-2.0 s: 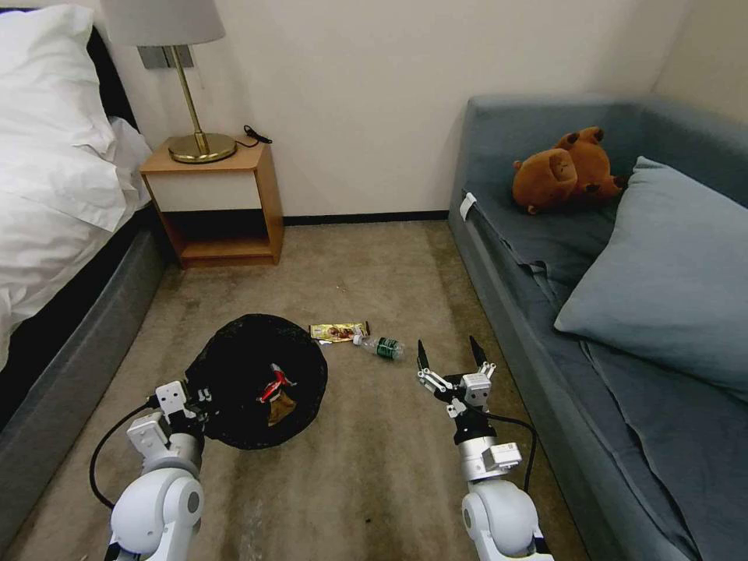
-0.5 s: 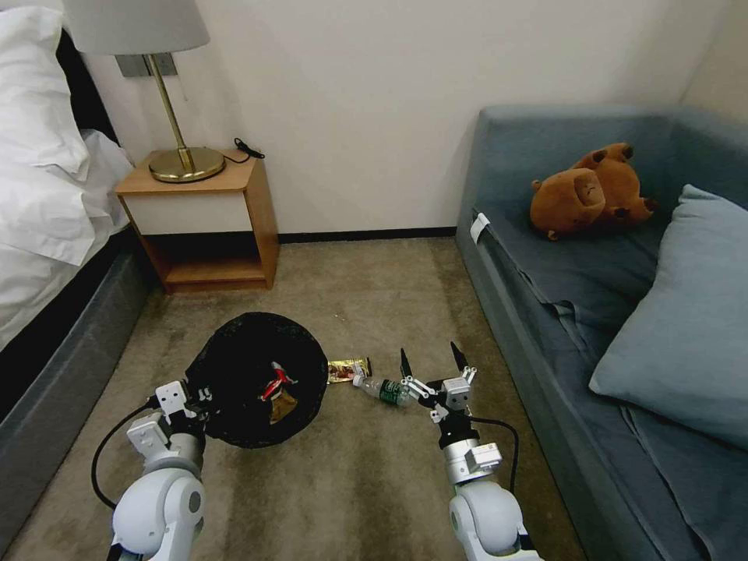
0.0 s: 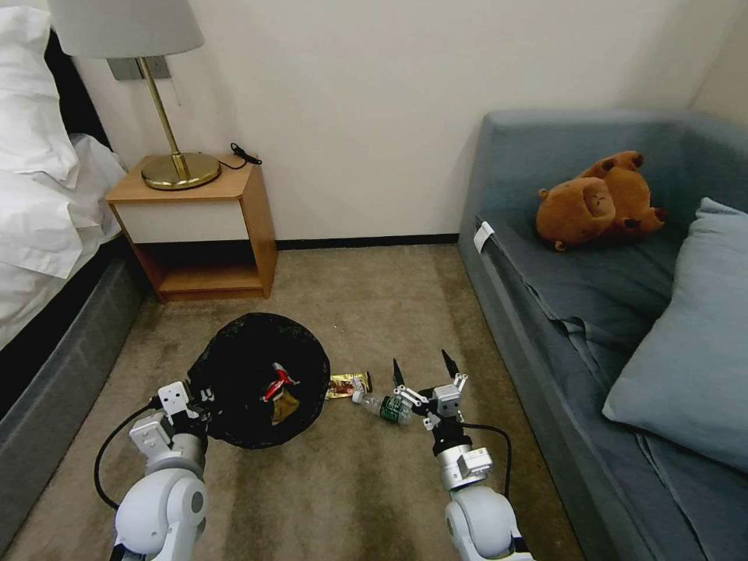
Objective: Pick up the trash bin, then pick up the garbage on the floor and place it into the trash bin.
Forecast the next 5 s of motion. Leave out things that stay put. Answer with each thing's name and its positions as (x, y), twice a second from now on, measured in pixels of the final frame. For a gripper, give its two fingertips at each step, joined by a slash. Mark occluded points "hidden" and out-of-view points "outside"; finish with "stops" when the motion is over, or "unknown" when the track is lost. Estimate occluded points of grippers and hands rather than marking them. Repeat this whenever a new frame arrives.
trash bin with black liner: (259, 381) (254, 379) (253, 383) (249, 387) (253, 392) (254, 396) (252, 398) (250, 397) (250, 397) (255, 400) (257, 396)
plastic bottle with green label: (385, 407) (385, 428) (386, 442) (386, 444) (386, 444) (386, 444) (387, 441) (392, 432) (381, 369) (318, 323) (292, 359)
gold snack wrapper: (340, 386) (339, 404) (340, 416) stops
robot's left gripper: (206, 382)/(207, 382) (199, 381)/(200, 381) (198, 387)/(199, 386) (195, 392)/(196, 392) (197, 396)/(198, 395) (196, 403)/(197, 403) stops
robot's right gripper: (441, 354)/(394, 363) (421, 370)/(376, 387) (399, 398)/(359, 424) (379, 403)/(348, 438) (389, 423)/(367, 459) (396, 426)/(378, 460) (394, 431)/(380, 454) (391, 432)/(386, 438) (380, 362)/(374, 366) (323, 319)/(315, 324) (273, 352)/(265, 359)

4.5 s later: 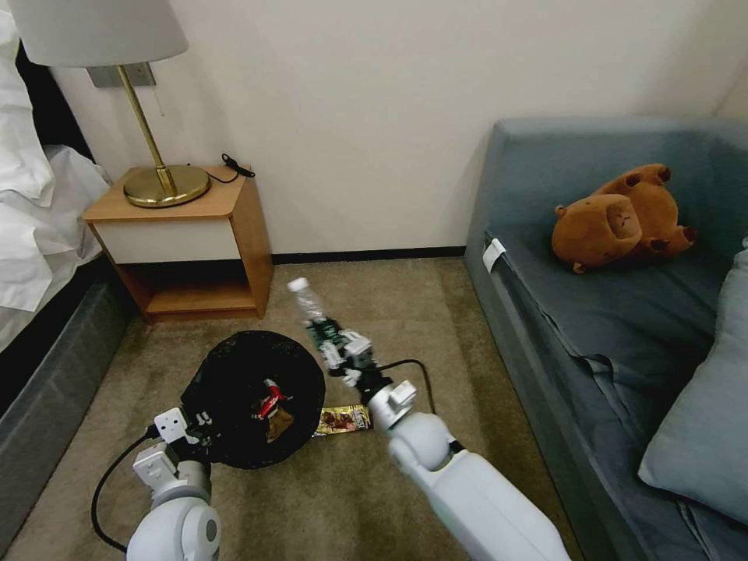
trash bin with black liner: (255, 400) (257, 396) (259, 393) (256, 393) (253, 393) (249, 392) (248, 385) (250, 381) (256, 381) stops
plastic bottle with green label: (318, 323) (292, 359) (267, 396) (254, 397) (242, 398) (236, 398) (235, 391) (237, 388) (243, 388) stops
robot's left gripper: (198, 406)/(199, 405) (196, 402)/(197, 402) (205, 399)/(206, 399) (201, 401)/(202, 400) (198, 400)/(199, 399) (194, 399)/(195, 399) (188, 393)/(189, 393) (196, 388)/(197, 387) stops
robot's right gripper: (323, 319)/(315, 324) (273, 352)/(265, 359) (277, 393)/(260, 410) (307, 346)/(266, 379) (381, 293)/(339, 311) (400, 332)/(363, 350) (377, 359)/(349, 387) (364, 393)/(348, 428) (364, 394)/(348, 427) (360, 398)/(343, 429) (365, 403)/(347, 433)

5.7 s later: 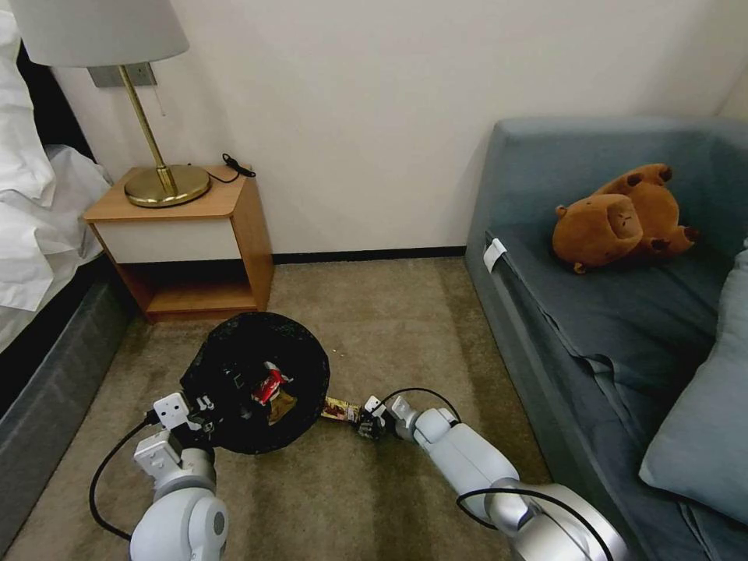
trash bin with black liner: (257, 382) (261, 385) (258, 386) (254, 382) (261, 388) (274, 387) (277, 387) (276, 388) (276, 387) (276, 389) (274, 393)
plastic bottle with green label: (243, 389) (247, 392) (244, 392) (240, 390) (246, 396) (260, 396) (262, 396) (260, 398) (259, 398) (258, 401) (254, 407)
gold snack wrapper: (337, 409) (334, 406) (337, 389) (358, 344) (393, 303) (341, 298) (316, 312) (304, 328) (299, 341) (298, 362) (295, 381)
robot's left gripper: (198, 388)/(199, 388) (202, 389)/(203, 389) (200, 391)/(201, 390) (196, 390)/(197, 389) (206, 398)/(207, 398) (222, 393)/(223, 392) (221, 394)/(222, 393) (223, 393)/(223, 393) (226, 391)/(227, 390) (225, 393)/(226, 392) (219, 396)/(220, 396)
robot's right gripper: (363, 410)/(353, 424) (360, 413)/(360, 414) (359, 406)/(359, 406) (382, 373)/(381, 373) (415, 332)/(415, 332) (379, 322)/(379, 322) (338, 338)/(338, 338) (340, 343)/(340, 343) (341, 351)/(341, 351) (355, 357)/(355, 357) (350, 366)/(350, 366)

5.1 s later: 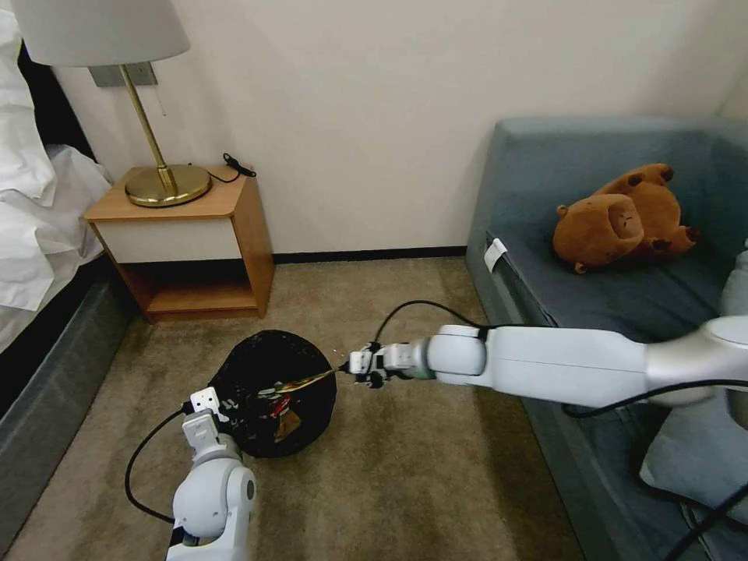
trash bin with black liner: (273, 394) (277, 392) (282, 389) (278, 388) (277, 387) (276, 385) (278, 380) (277, 381) (276, 384) (274, 379) (257, 365)
plastic bottle with green label: (254, 408) (258, 404) (263, 402) (259, 400) (259, 398) (259, 396) (262, 390) (260, 391) (259, 395) (259, 390) (248, 381)
gold snack wrapper: (294, 385) (267, 414) (268, 408) (277, 389) (274, 392) (272, 394) (274, 389) (273, 390) (272, 394) (274, 388) (264, 375)
robot's left gripper: (219, 397)/(220, 397) (222, 395)/(223, 395) (228, 392)/(229, 392) (225, 391)/(226, 391) (226, 392)/(227, 392) (223, 393)/(224, 393) (226, 385)/(227, 384) (223, 385)/(224, 385) (219, 391)/(220, 391) (223, 385)/(224, 385) (209, 380)/(210, 379)
robot's right gripper: (343, 370)/(343, 370) (295, 383)/(295, 383) (291, 363)/(290, 376) (292, 344)/(291, 385) (291, 323)/(289, 373) (307, 299)/(298, 350) (406, 243)/(367, 274) (451, 258)/(404, 268) (475, 293)/(428, 296) (479, 321)/(434, 323) (475, 320)/(431, 324)

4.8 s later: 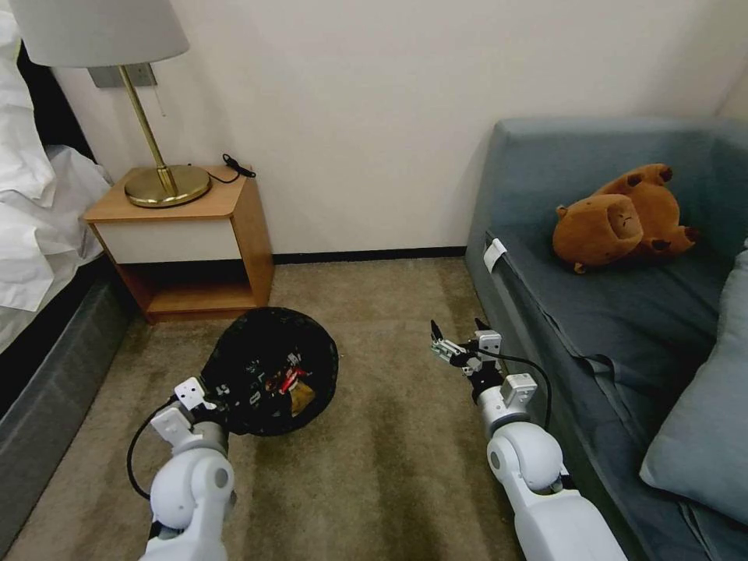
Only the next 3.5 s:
trash bin with black liner: (270, 372) (238, 355) (234, 344) (231, 339) (229, 335) stops
plastic bottle with green label: (259, 385) (231, 375) (227, 364) (225, 356) hidden hidden hidden hidden
gold snack wrapper: (276, 381) (247, 367) (241, 355) (238, 346) (235, 334) (234, 326) stops
robot's left gripper: (220, 383)/(221, 382) (196, 377)/(197, 376) (194, 360)/(195, 360) (195, 360)/(196, 359) (188, 367)/(200, 350) (169, 341)/(211, 322) (204, 348)/(252, 345) (213, 348)/(260, 347)
robot's right gripper: (477, 322)/(433, 324) (473, 325)/(429, 330) (477, 324)/(432, 331) (477, 329)/(432, 337) (473, 332)/(428, 342) (473, 330)/(429, 338) stops

